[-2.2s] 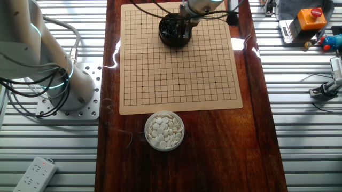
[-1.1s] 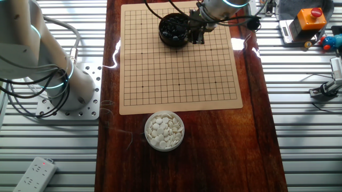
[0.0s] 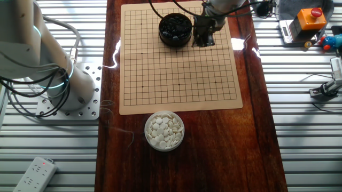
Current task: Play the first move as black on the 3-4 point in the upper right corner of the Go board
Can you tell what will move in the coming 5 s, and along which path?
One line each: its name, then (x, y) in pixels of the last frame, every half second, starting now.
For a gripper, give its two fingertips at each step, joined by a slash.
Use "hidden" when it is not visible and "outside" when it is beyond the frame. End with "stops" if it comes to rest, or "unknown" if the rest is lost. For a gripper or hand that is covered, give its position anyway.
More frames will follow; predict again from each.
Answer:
black Go stone: (194, 44) (202, 47) (204, 48) (205, 49) (205, 49) (205, 49) (205, 49) (205, 49) (206, 53) (208, 57) (217, 66)
gripper: (196, 46)/(196, 46) (203, 48)/(203, 49) (206, 49)/(206, 50) (206, 49)/(206, 50) (206, 49)/(206, 50) (206, 49)/(206, 50) (207, 49)/(207, 50) (206, 49)/(206, 50) (206, 49)/(206, 50) (209, 58)/(209, 59) (217, 75)/(218, 76)

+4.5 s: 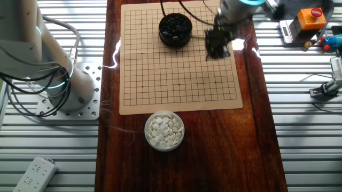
black Go stone: (208, 57) (217, 66) (225, 75) (229, 79) (229, 79) (227, 81) (225, 81) stops
gripper: (209, 58)/(209, 59) (217, 75)/(218, 76) (226, 81)/(226, 81) (232, 80)/(233, 80) (231, 80)/(231, 81) (228, 81)/(228, 82) stops

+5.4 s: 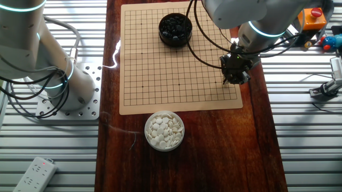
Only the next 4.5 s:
gripper: (226, 82)/(226, 83) (225, 82)/(225, 82) (225, 81)/(225, 82) (225, 82)/(225, 82) (225, 82)/(225, 82) (225, 82)/(225, 82) (225, 82)/(226, 82) (224, 80)/(227, 84) (222, 78)/(228, 86) (224, 74)/(227, 79)

